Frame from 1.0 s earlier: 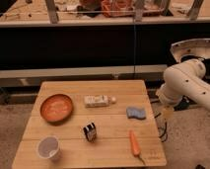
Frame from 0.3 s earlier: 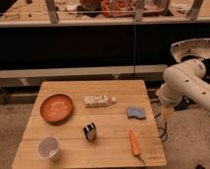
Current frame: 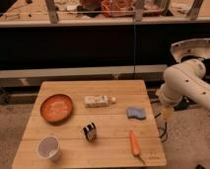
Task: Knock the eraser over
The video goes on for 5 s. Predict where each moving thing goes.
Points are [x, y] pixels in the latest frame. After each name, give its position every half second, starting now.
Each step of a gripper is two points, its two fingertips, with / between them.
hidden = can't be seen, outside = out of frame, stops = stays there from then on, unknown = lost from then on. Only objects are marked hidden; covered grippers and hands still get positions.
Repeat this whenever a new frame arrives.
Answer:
robot's right gripper: [161, 121]/[154, 97] [161, 121]/[154, 97] [156, 123]/[148, 100] [151, 126]/[142, 103] [142, 130]/[131, 107] [135, 132]/[122, 110] [130, 134]/[116, 112] [128, 134]/[113, 114] [125, 135]/[110, 115] [122, 135]/[107, 116] [119, 134]/[103, 116]

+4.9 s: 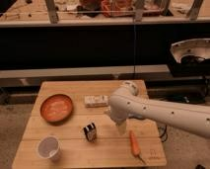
robot's right gripper: [120, 134]/[104, 116] [117, 134]/[101, 116] [115, 134]/[98, 116] [112, 134]/[96, 117] [111, 134]/[94, 118] [109, 134]/[92, 118] [108, 134]/[91, 119] [107, 134]/[90, 119] [107, 135]/[89, 120] [106, 135]/[88, 120] [104, 135]/[88, 122]

